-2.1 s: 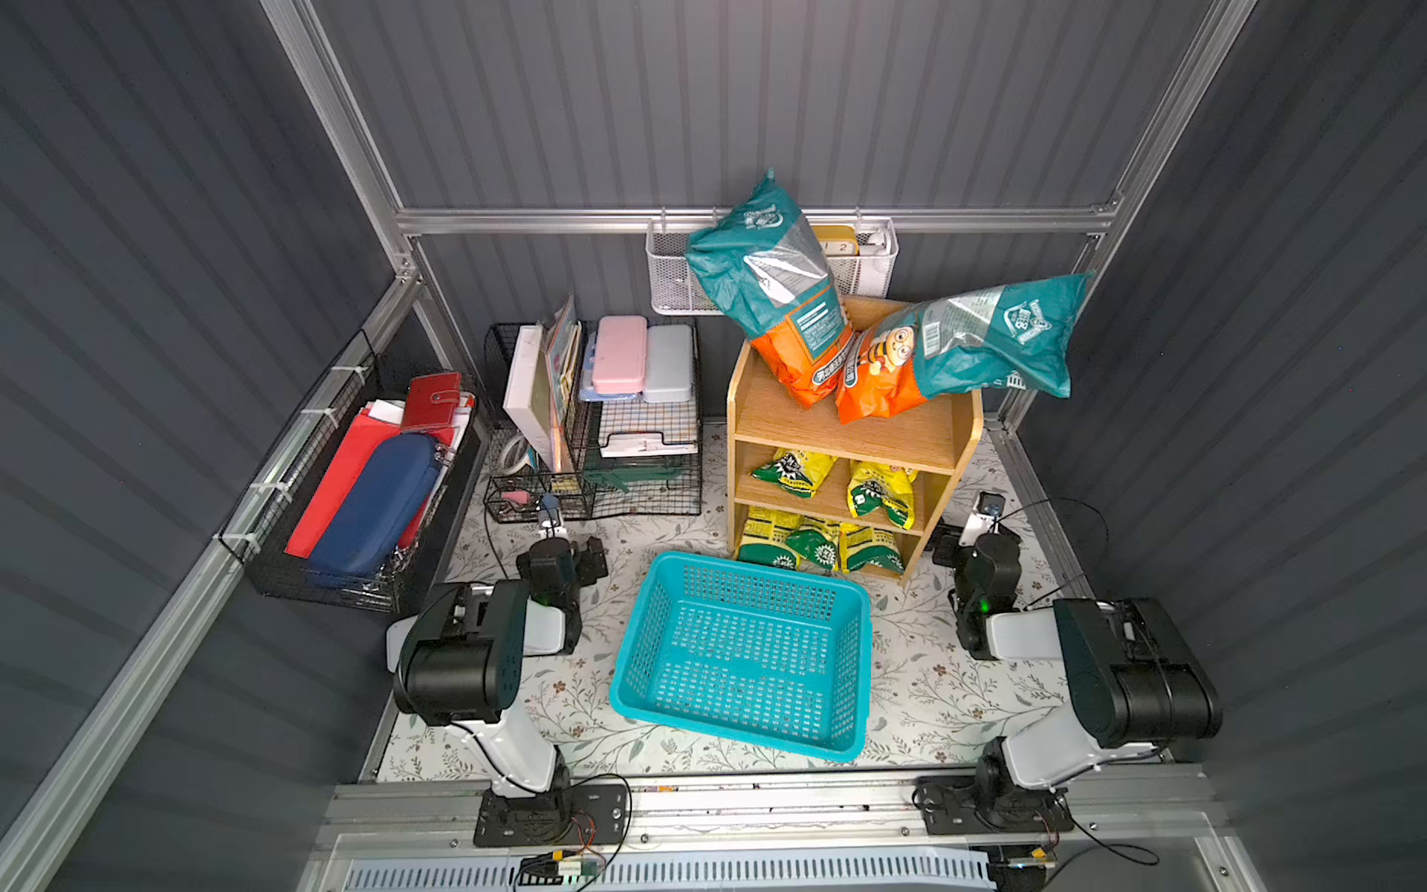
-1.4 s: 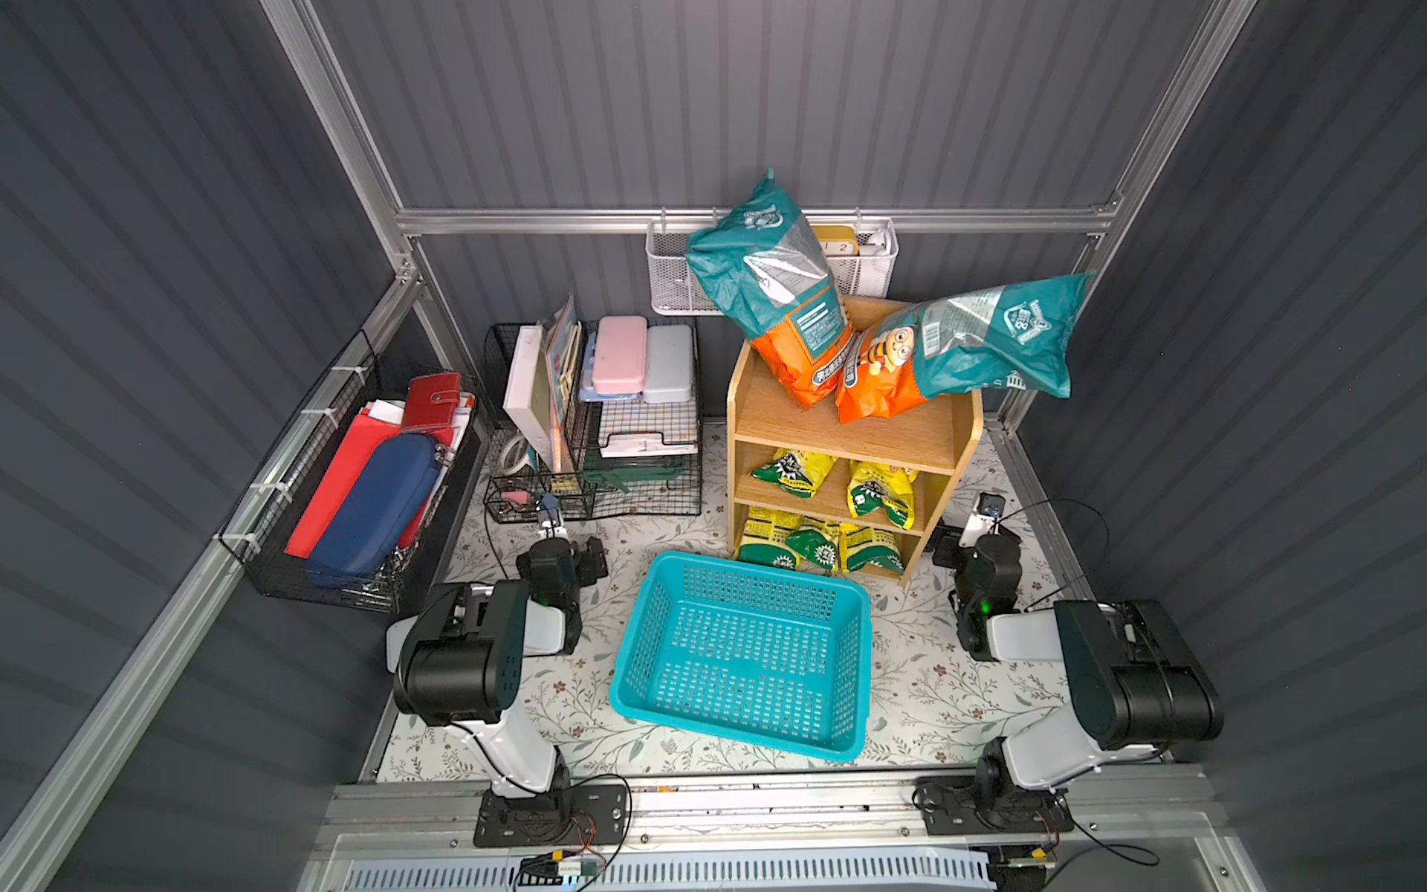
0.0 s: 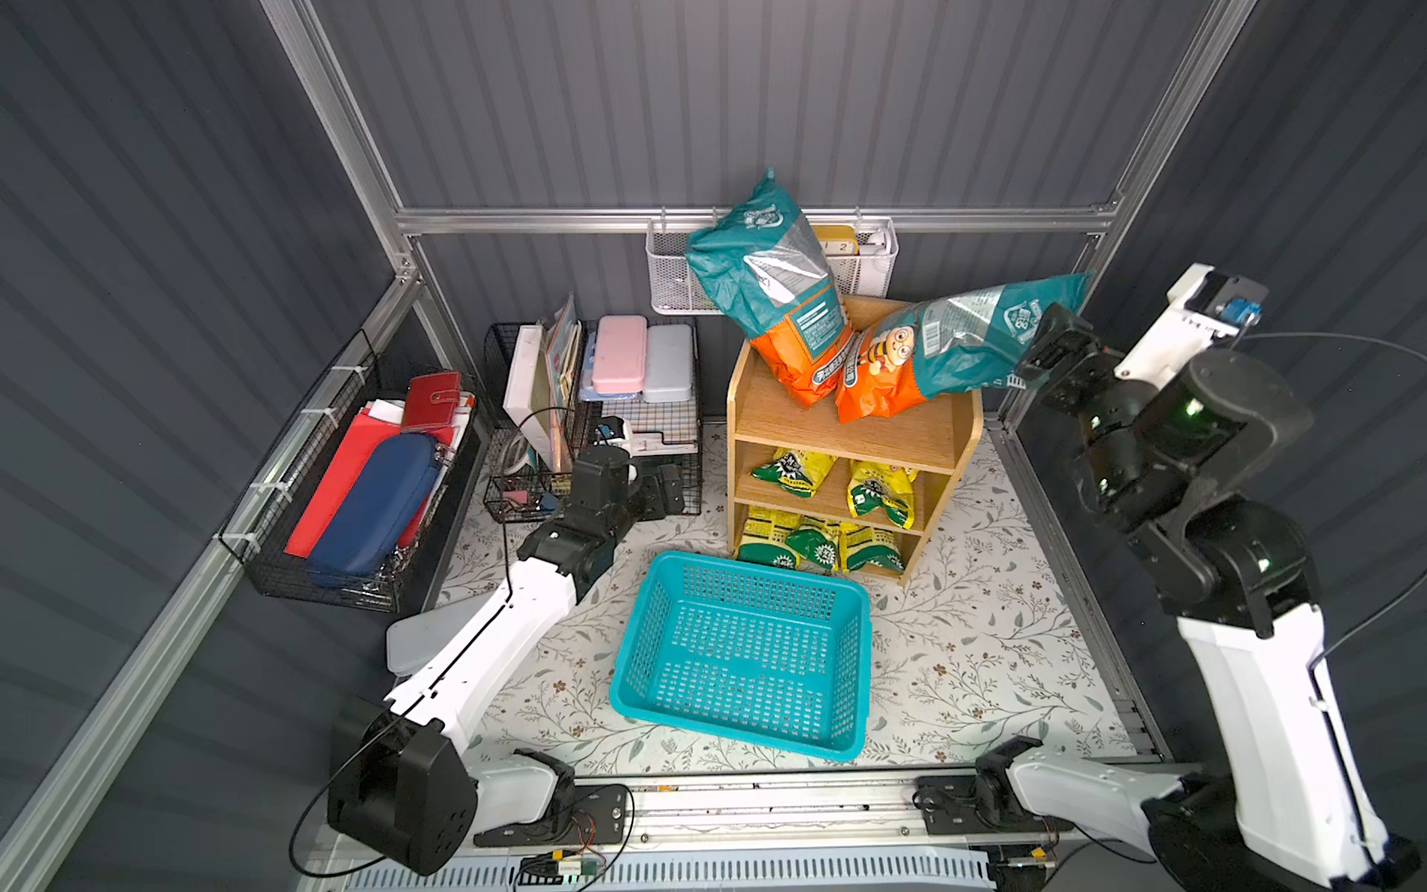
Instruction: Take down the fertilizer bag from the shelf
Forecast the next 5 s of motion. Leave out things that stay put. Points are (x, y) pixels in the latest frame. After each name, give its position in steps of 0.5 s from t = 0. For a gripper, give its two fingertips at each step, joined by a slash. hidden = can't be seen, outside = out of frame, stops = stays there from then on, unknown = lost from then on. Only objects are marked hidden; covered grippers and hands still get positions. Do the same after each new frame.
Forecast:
teal and orange fertilizer bag: (963, 348) (963, 348) (963, 343) (990, 321) (1010, 306) (825, 440) (799, 531) (795, 561) (797, 577) (794, 595) (783, 615)
left gripper: (660, 479)/(662, 511) (675, 489)/(677, 522) (676, 495)/(678, 531) (676, 497)/(680, 533) (678, 497)/(682, 531) (659, 501)/(664, 535) (645, 511)/(651, 543) (644, 515)/(651, 546) (647, 518)/(654, 549) (649, 525)/(656, 557) (649, 537)/(656, 571)
right gripper: (1052, 310)/(1023, 366) (1069, 293)/(1046, 332) (1032, 314)/(1030, 332) (1043, 265)/(1043, 281) (1046, 248)/(1046, 263) (847, 379)/(850, 393) (810, 476)/(812, 489) (801, 516)/(803, 529) (799, 542)/(802, 555) (795, 564)/(797, 577) (787, 580)/(789, 593)

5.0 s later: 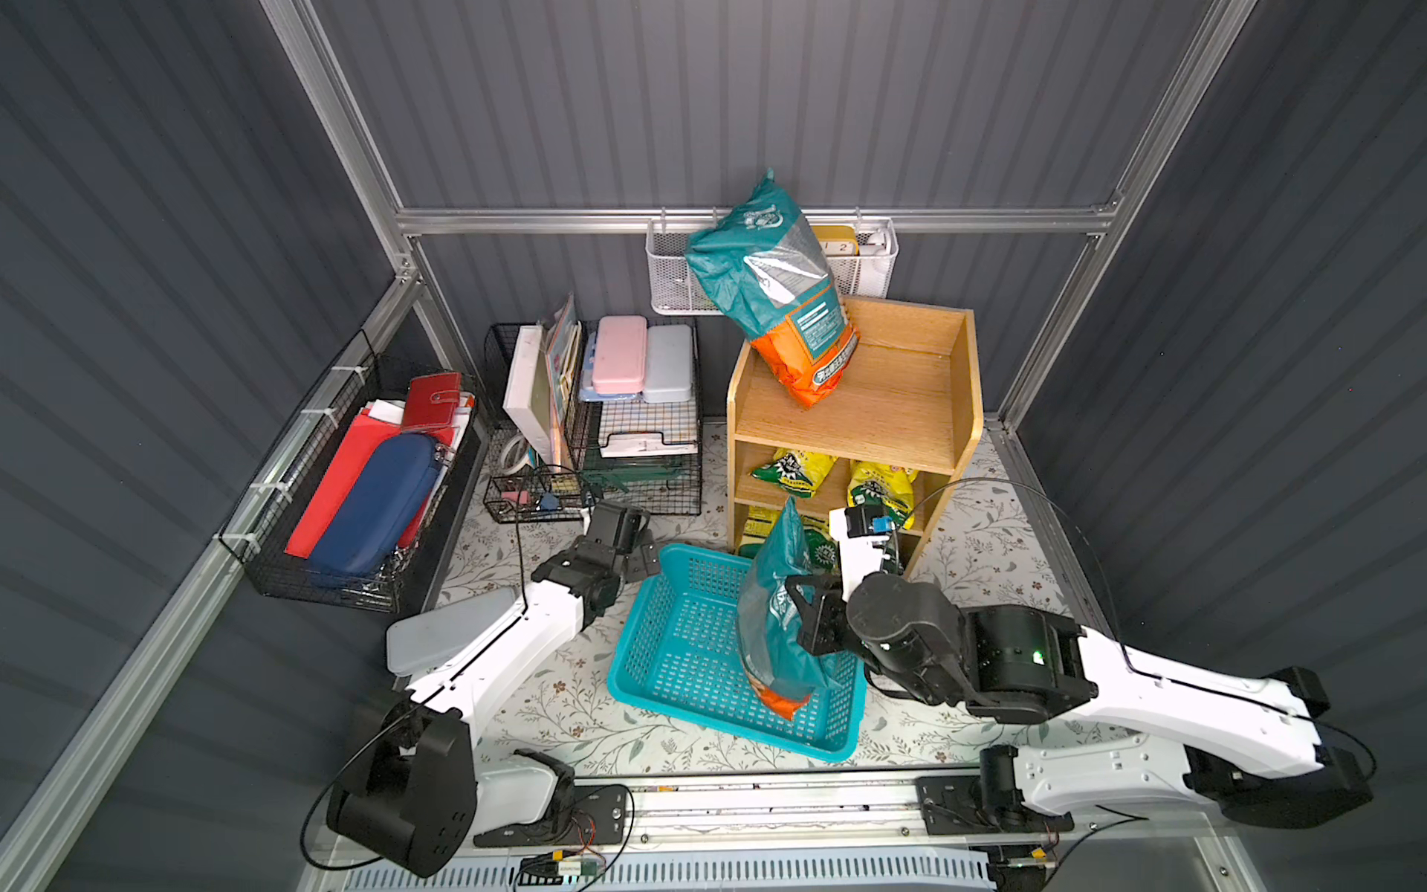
teal and orange fertilizer bag: (783, 615) (847, 656) (850, 636) (862, 640) stops
teal and orange fertilizer bag: (776, 290) (776, 290) (776, 290) (776, 290) (776, 290) (776, 290) (780, 288) (791, 282) (772, 342) (745, 417) (738, 494)
turquoise plastic basket: (742, 649) (756, 653) (771, 640) stops
left gripper: (649, 537)/(656, 571) (651, 544)/(658, 575) (656, 542)/(664, 576) (669, 539)/(674, 575) (686, 487)/(689, 523) (700, 365)/(708, 403) (745, 297)/(750, 318) (761, 285)/(764, 300) (743, 340)/(744, 353) (718, 407)/(717, 421) (716, 481)/(713, 494)
right gripper: (787, 580)/(789, 593) (881, 604)/(878, 620) (875, 588)/(869, 607) (898, 584)/(891, 615) (896, 529)/(890, 570) (894, 425)/(892, 469) (905, 400)/(908, 454) (909, 405)/(914, 462) (901, 419)/(906, 472) (891, 434)/(895, 483) (882, 450)/(887, 494)

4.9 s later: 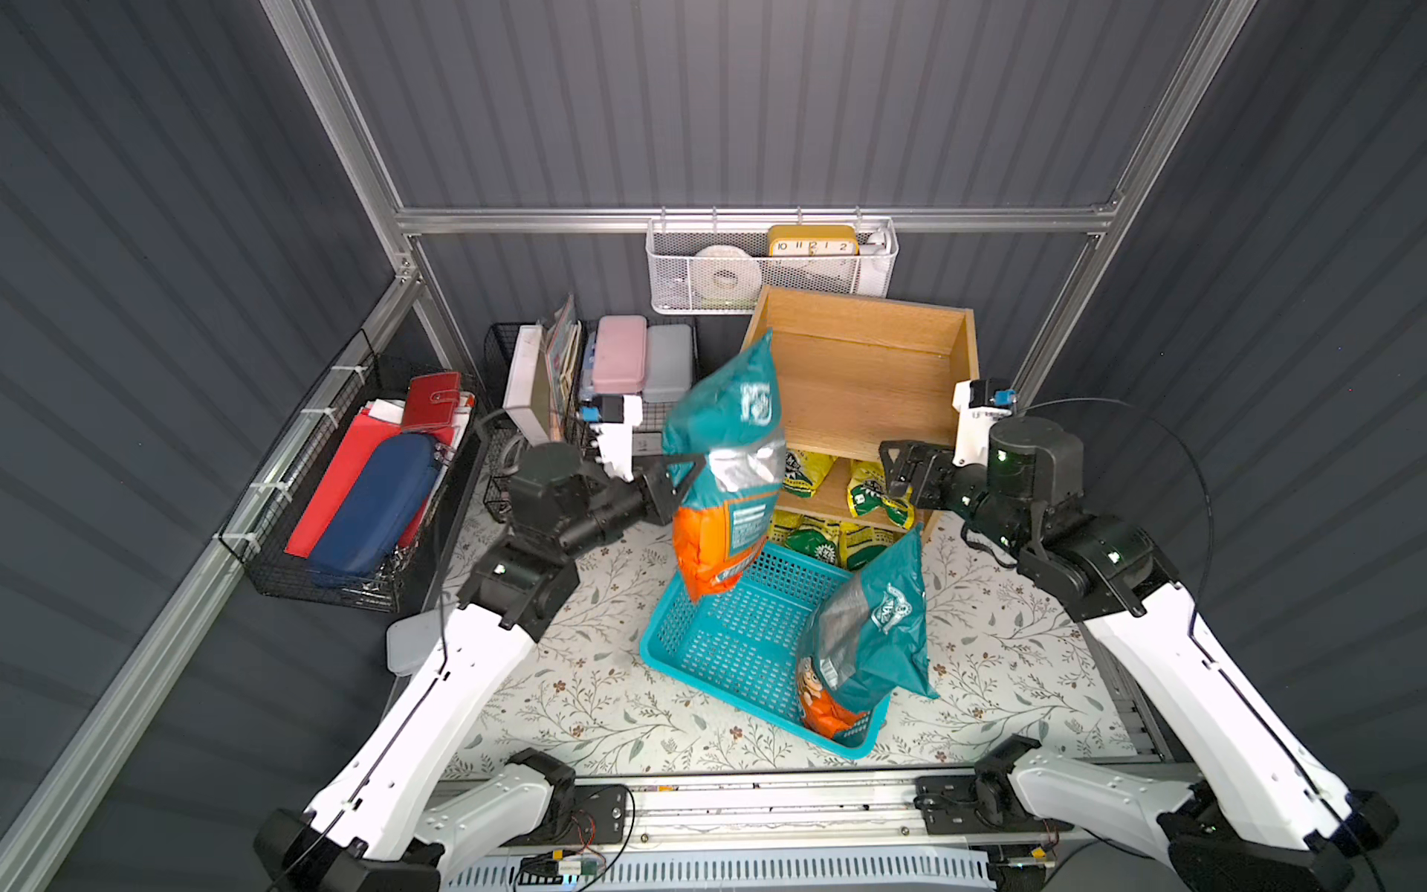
teal and orange fertilizer bag: (725, 473) (776, 552) (804, 591) stops
left gripper: (700, 457)/(698, 471) (759, 547)/(756, 560) (798, 609)/(790, 633) (798, 627)/(783, 659) (775, 579)/(767, 610) (807, 553)/(797, 590) (811, 551)/(803, 578) (824, 523)/(817, 549) (817, 495)/(812, 521) (813, 479)/(809, 506) (812, 477)/(810, 504)
right gripper: (883, 446)/(887, 491) (880, 460)/(884, 504) (881, 470)/(885, 515) (883, 468)/(887, 517) (875, 464)/(879, 515) (856, 476)/(861, 526) (871, 471)/(876, 525) (869, 476)/(873, 530) (878, 486)/(884, 538) (889, 489)/(894, 543) (894, 489)/(899, 544)

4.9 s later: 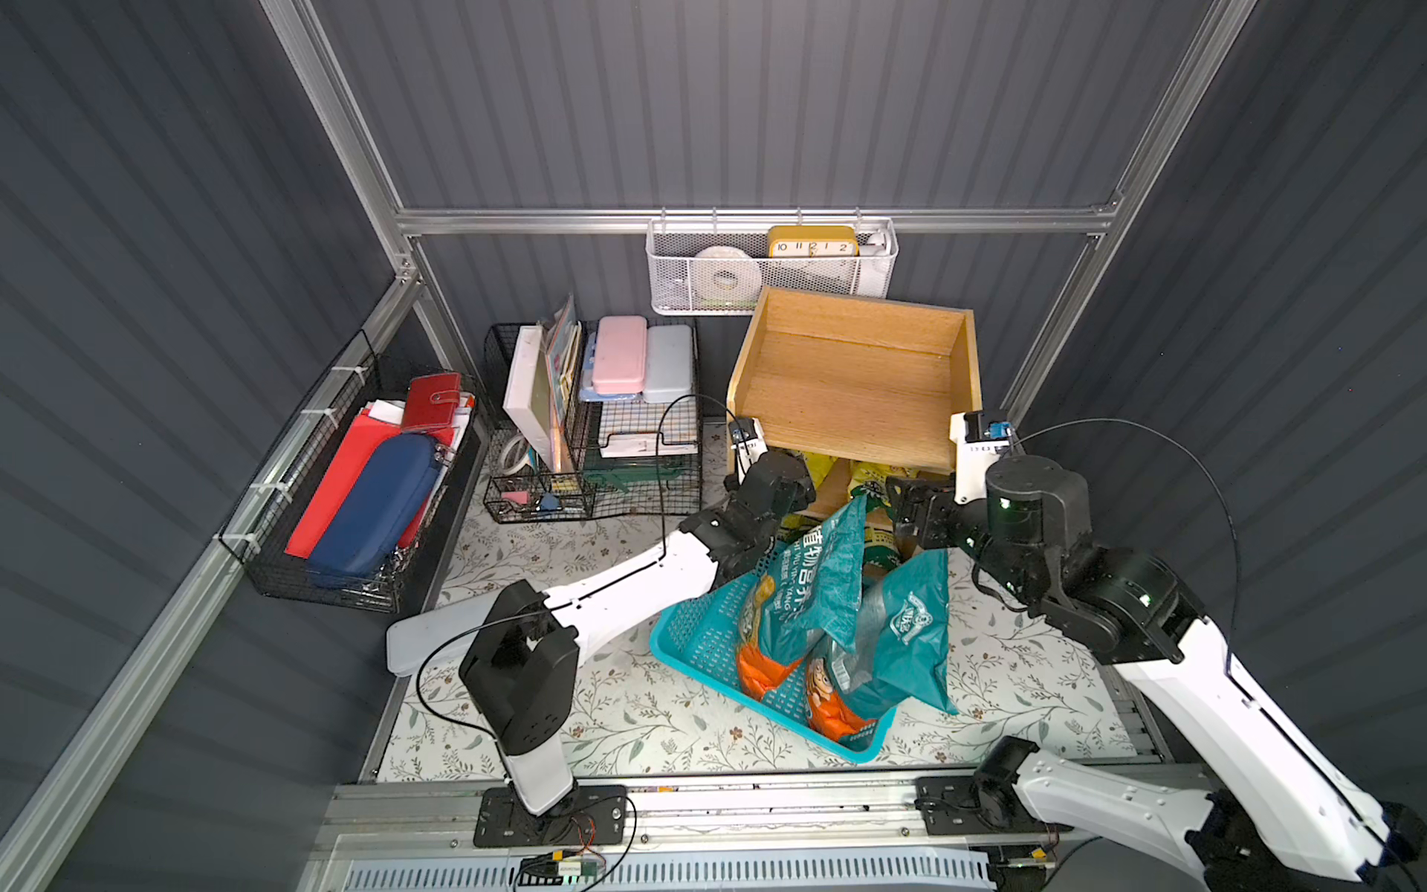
small yellow and green bag: (794, 471) (794, 471) (794, 471) (794, 471) (794, 471) (794, 471) (794, 471) (794, 471) hidden (731, 586) (723, 609)
left gripper: (812, 477)/(809, 504) (814, 473)/(812, 502) (818, 520)/(812, 549) (792, 527)/(789, 556) (731, 524)/(734, 554) (685, 520)/(693, 553) (687, 522)/(696, 555) (685, 522)/(694, 555) (681, 522)/(690, 555) (668, 525)/(678, 559) (656, 532)/(667, 566)
right gripper: (894, 488)/(899, 544) (894, 493)/(899, 546) (901, 495)/(905, 551) (854, 524)/(866, 574) (772, 518)/(790, 556) (722, 491)/(747, 513) (758, 473)/(780, 488) (765, 475)/(779, 487) (753, 503)/(764, 513) (728, 559)/(739, 566) (716, 596)/(729, 602)

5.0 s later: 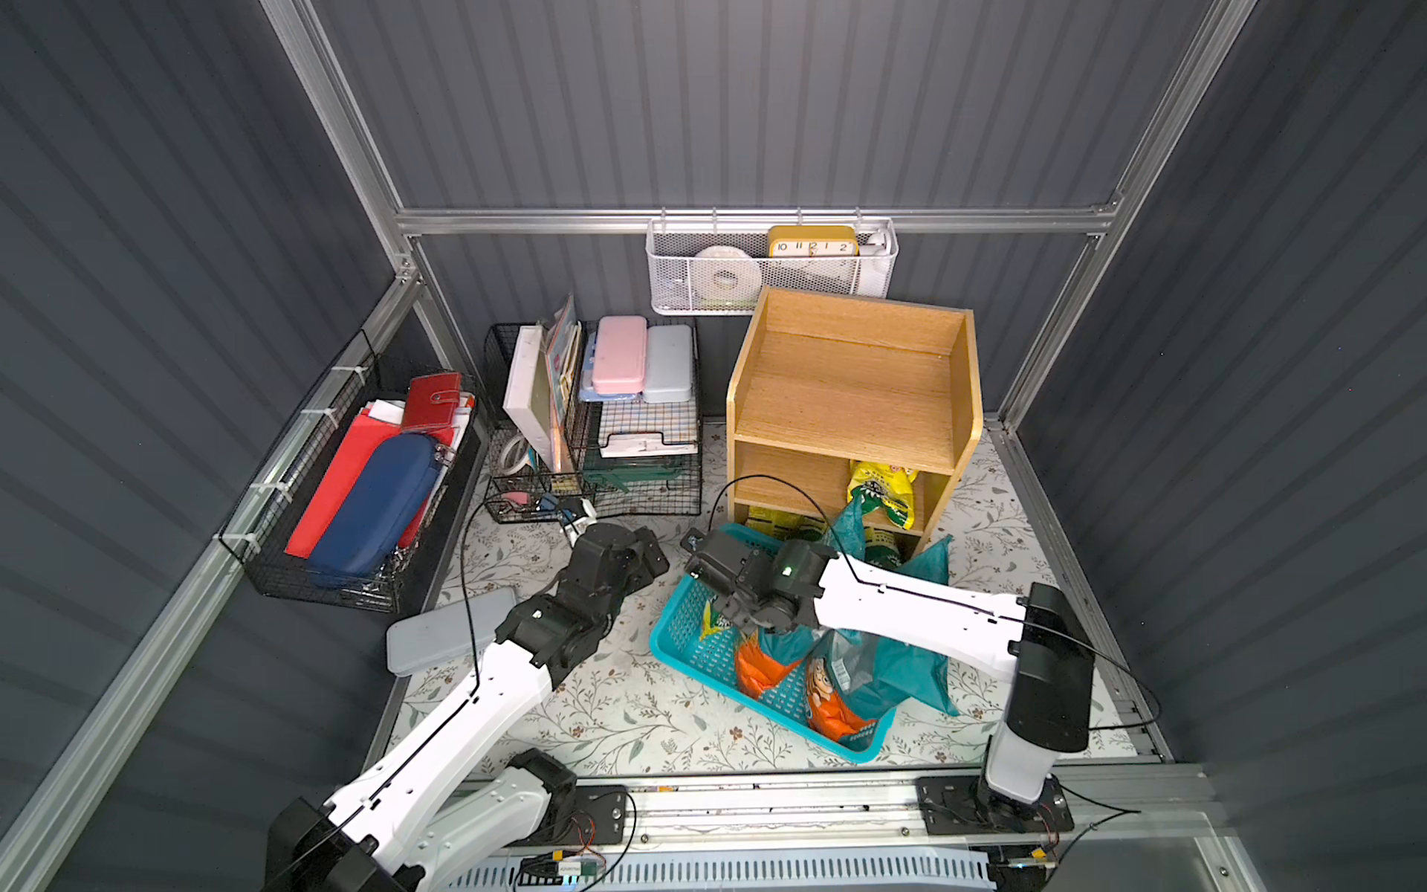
small yellow and green bag: (883, 493) (883, 493) (883, 493) (883, 493) (883, 493) (883, 493) hidden hidden (883, 495) (843, 483) (744, 531)
left gripper: (656, 533)/(667, 566) (659, 534)/(671, 569) (662, 535)/(675, 570) (669, 532)/(683, 567) stops
right gripper: (716, 598)/(729, 604) (760, 546)/(781, 563) (801, 516)/(826, 537) (836, 510)/(862, 521) (850, 499)/(878, 504) (856, 493)/(883, 495) (865, 495)/(881, 497) (877, 510)/(889, 512) (895, 504)/(902, 512) (873, 487)/(878, 500) (761, 528)/(768, 539)

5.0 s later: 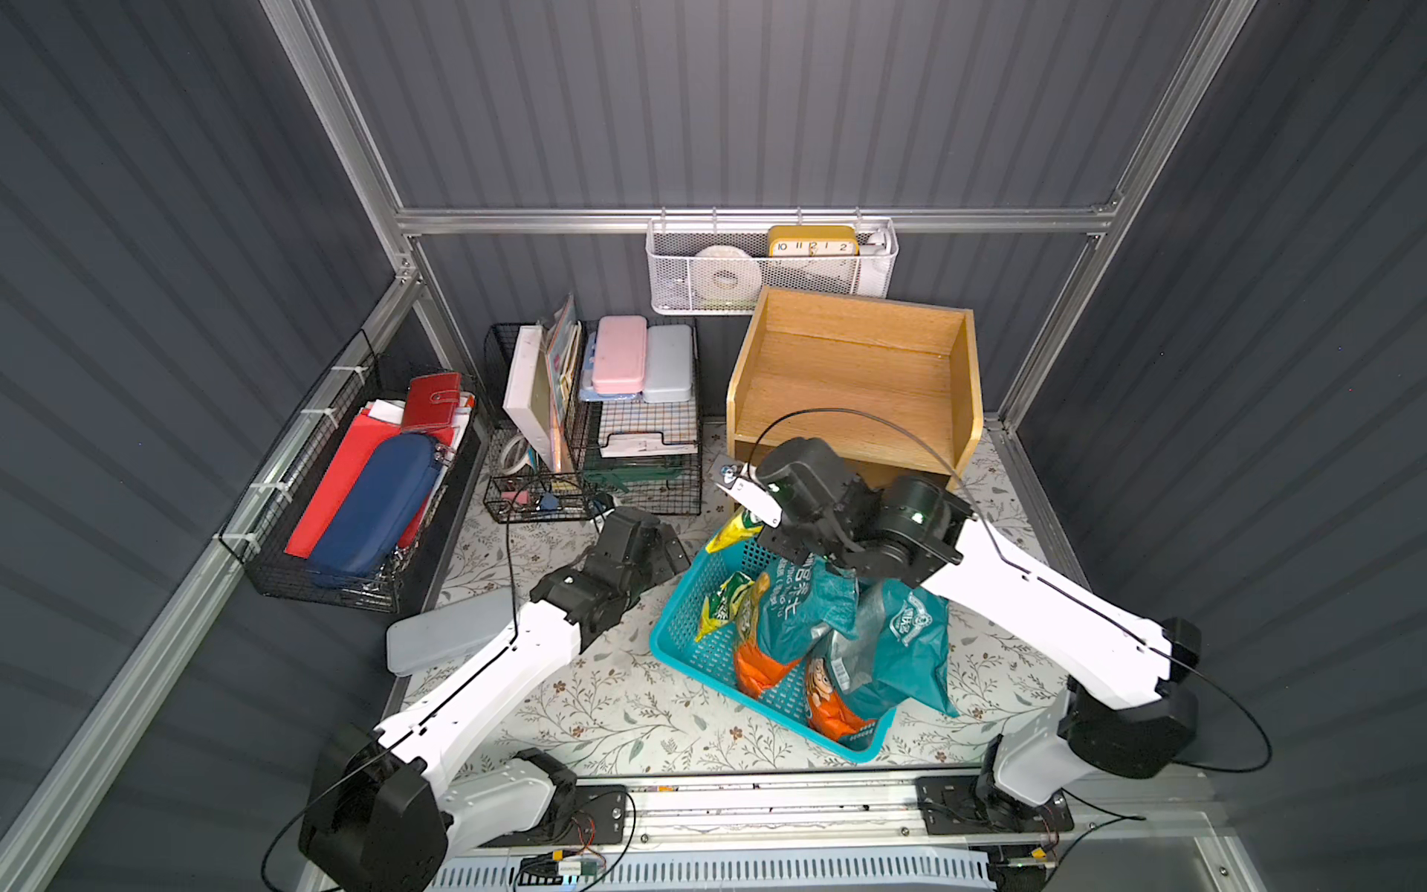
small yellow and green bag: (747, 526) (707, 601) (702, 624) stops
wooden shelf unit: (852, 428) (852, 428) (852, 428) (852, 428) (852, 428) (852, 428) (853, 428) (910, 442) (950, 448) stops
left gripper: (676, 531)/(689, 564) (654, 536)/(665, 565) (624, 547)/(633, 575) (627, 542)/(633, 572) (699, 479)/(700, 514) (757, 447)/(751, 481) (773, 454)/(764, 483) (824, 453)/(811, 478) (848, 459)/(836, 484) (812, 483)/(801, 513) (747, 530)/(737, 563)
right gripper: (765, 524)/(771, 535) (715, 588)/(724, 595) (698, 618)/(713, 624) (699, 618)/(726, 632) (884, 483)/(887, 517) (973, 388)/(960, 434) (959, 391)/(943, 433) (1007, 427)/(990, 468) (1040, 437)/(1018, 479) (1018, 441)/(1000, 487) (898, 473)/(902, 522)

